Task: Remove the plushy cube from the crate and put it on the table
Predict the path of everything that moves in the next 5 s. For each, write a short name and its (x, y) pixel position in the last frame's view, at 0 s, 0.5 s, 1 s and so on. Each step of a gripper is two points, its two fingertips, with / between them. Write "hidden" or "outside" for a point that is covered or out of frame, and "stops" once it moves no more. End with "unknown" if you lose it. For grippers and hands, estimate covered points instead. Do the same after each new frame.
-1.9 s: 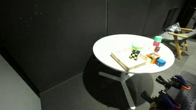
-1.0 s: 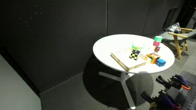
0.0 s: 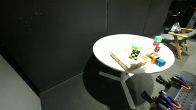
gripper: (169, 30)/(166, 34) (158, 33)/(153, 36) (150, 33)/(145, 37) (145, 35)/(140, 39) (144, 38)/(139, 41) (144, 38)/(139, 41) (144, 38)/(139, 41) (145, 38)/(139, 41) (146, 40)/(141, 43) (144, 45)/(140, 48) (142, 48)/(138, 52)

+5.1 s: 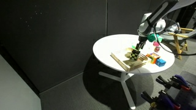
checkered plush cube: (135, 55) (135, 55) (135, 55) (135, 54) (136, 54) (137, 51) (140, 48) (145, 45) (149, 44) (154, 44) (155, 45)
gripper: (142, 49)/(137, 52) (139, 49)/(135, 52) (139, 50)/(135, 53) (138, 51)/(135, 54) (137, 51)/(136, 52) (138, 49)/(137, 50) (141, 45)/(140, 45) (146, 43)/(145, 43) (151, 42)/(150, 42) (156, 42)/(154, 42) (157, 43)/(155, 43)

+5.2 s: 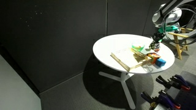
checkered plush cube: (155, 46) (155, 46) (155, 46) (154, 48) (153, 49) stops
gripper: (157, 43)/(155, 44) (157, 44)/(155, 44) (157, 43)/(155, 44) (158, 44)/(153, 44) (159, 43)/(151, 44) (155, 42)/(147, 44) (153, 41)/(145, 43) (154, 40)/(147, 42) (155, 40)/(148, 43) (152, 41)/(146, 44) (151, 40)/(145, 44)

